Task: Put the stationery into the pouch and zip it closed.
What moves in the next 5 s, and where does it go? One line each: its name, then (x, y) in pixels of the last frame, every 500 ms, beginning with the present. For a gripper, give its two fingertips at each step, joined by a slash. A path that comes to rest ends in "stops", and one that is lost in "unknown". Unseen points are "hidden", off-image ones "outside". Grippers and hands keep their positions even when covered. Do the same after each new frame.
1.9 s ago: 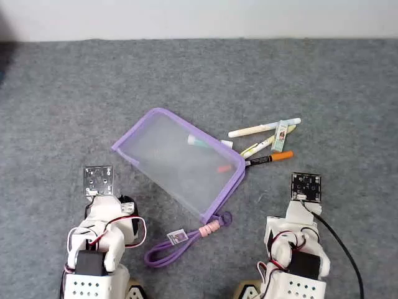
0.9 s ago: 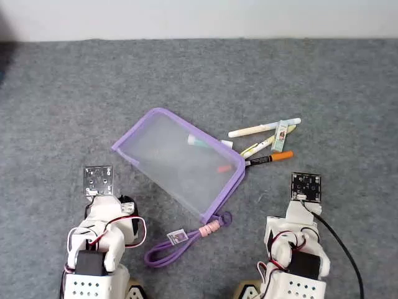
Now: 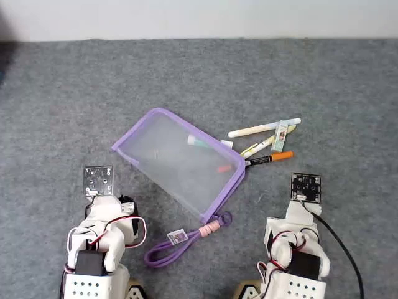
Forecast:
purple mesh zipper pouch: (180, 163) (180, 163) (180, 163) (176, 162) (162, 164) stops
right gripper: (277, 220)/(282, 220) (274, 206)/(279, 206) (247, 199)/(253, 198) (227, 193)/(233, 191) (220, 189)/(225, 188) (210, 204)/(218, 202) (197, 216)/(207, 212) (214, 217)/(225, 213) (228, 208)/(243, 199) (232, 206)/(250, 192) (229, 214)/(247, 197)

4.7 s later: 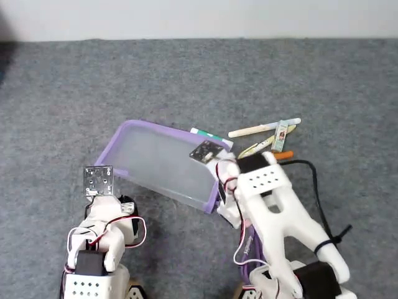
purple mesh zipper pouch: (164, 164) (164, 164) (164, 164) (164, 164) (164, 164) (173, 163) (180, 157) (189, 146) (179, 154) (163, 158) (150, 153)
left gripper: (118, 198)/(123, 196) (118, 198)/(123, 196) (118, 198)/(123, 196) (118, 198)/(123, 196) (118, 198)/(123, 196) (118, 198)/(123, 196) (118, 198)/(123, 196) (120, 198)/(125, 196) (118, 180)/(123, 180) (115, 173)/(139, 174) (116, 178)/(154, 181)
right gripper: (228, 211)/(247, 194) (229, 216)/(247, 199) (232, 217)/(245, 203) (235, 216)/(244, 207) (238, 216)/(243, 209) (240, 202)/(246, 196) (241, 189)/(248, 183) (256, 158)/(262, 150) (232, 166)/(239, 159) (201, 167)/(208, 160) (178, 157)/(185, 150)

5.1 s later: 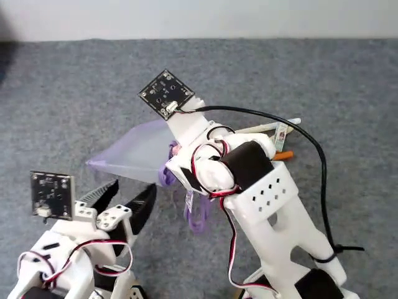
purple mesh zipper pouch: (149, 151) (147, 151) (147, 151) (140, 151) (165, 156) (154, 153) (156, 153) (161, 154) (169, 156) (167, 164) (165, 172)
left gripper: (118, 180)/(155, 184) (129, 177)/(165, 182) (123, 174)/(157, 176) (125, 174)/(144, 174) (120, 173)/(125, 172) (107, 172)/(112, 171) (107, 172)/(112, 171) (111, 172)/(125, 171) (119, 172)/(146, 173) (117, 178)/(138, 179) (116, 184)/(130, 186)
right gripper: (175, 154)/(182, 147) (166, 157)/(173, 149) (162, 159)/(169, 151) (160, 171)/(167, 164) (164, 178)/(170, 169) (189, 163)/(196, 155) (207, 167)/(214, 159) (213, 170)/(221, 161) (212, 174)/(221, 163) (236, 169)/(246, 161) (260, 165)/(272, 159)

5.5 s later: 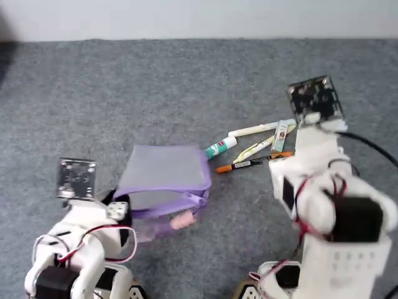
purple mesh zipper pouch: (164, 179) (123, 181) (123, 181) (123, 181) (123, 181) (123, 181) (123, 180) (126, 181) (136, 176) (139, 174) (140, 174)
green and white glue stick: (216, 150) (217, 153) (217, 153) (217, 153) hidden hidden hidden (213, 143) (178, 156) (187, 156) (160, 150)
orange and black marker: (256, 162) (256, 162) (256, 162) (256, 162) (257, 166) (260, 174) (259, 172) (259, 172) hidden hidden hidden
small rectangular eraser: (280, 136) hidden hidden (280, 136) (282, 138) (287, 145) (286, 145) hidden (286, 145) stops
left gripper: (114, 189)/(123, 193) (76, 186)/(83, 189) (77, 187)/(85, 190) (76, 188)/(84, 191) (76, 189)/(84, 192) (76, 189)/(84, 192) (78, 189)/(85, 192) (80, 188)/(88, 191) (93, 179)/(99, 181) (97, 179)/(104, 180) (97, 180)/(104, 180)
right gripper: (284, 161)/(297, 157) (274, 141)/(292, 136) (228, 153)/(246, 136) (222, 164)/(228, 138) (221, 163)/(225, 145) (221, 158)/(223, 148) (209, 145)/(217, 136) (203, 134)/(216, 129) (164, 140)/(184, 134) (176, 143)/(197, 137) (151, 145)/(170, 137)

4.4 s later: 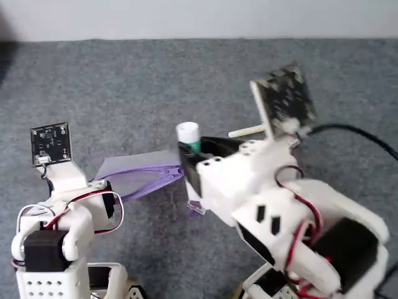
green and white glue stick: (192, 159) (168, 145) (129, 172) (129, 175) (138, 170) (137, 173) (123, 179) stops
right gripper: (180, 144)/(201, 139) (160, 138)/(180, 131) (118, 173)/(133, 158) (118, 177)/(133, 162) (127, 176)/(148, 156) (134, 185)/(157, 162) (170, 184)/(188, 166) (245, 156)/(266, 154) (260, 154)/(278, 162) (267, 156)/(280, 169) (269, 158)/(278, 167)

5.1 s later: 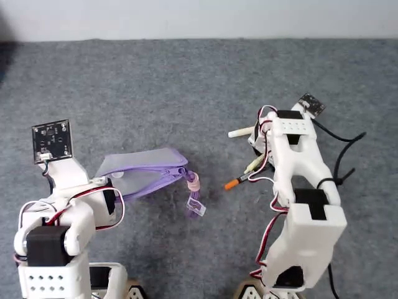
orange and black marker: (259, 171) (253, 171) (247, 171) (234, 169) (193, 162) (153, 155) (129, 151) hidden hidden hidden hidden
right gripper: (270, 159)/(277, 167) (260, 153)/(269, 158) (251, 147)/(260, 150) (234, 143)/(245, 142) (190, 145)/(202, 140) (146, 146)/(158, 138) (134, 143)/(147, 134) (171, 131)/(182, 125) (208, 120)/(218, 117) (264, 123)/(274, 125) (269, 111)/(283, 116)

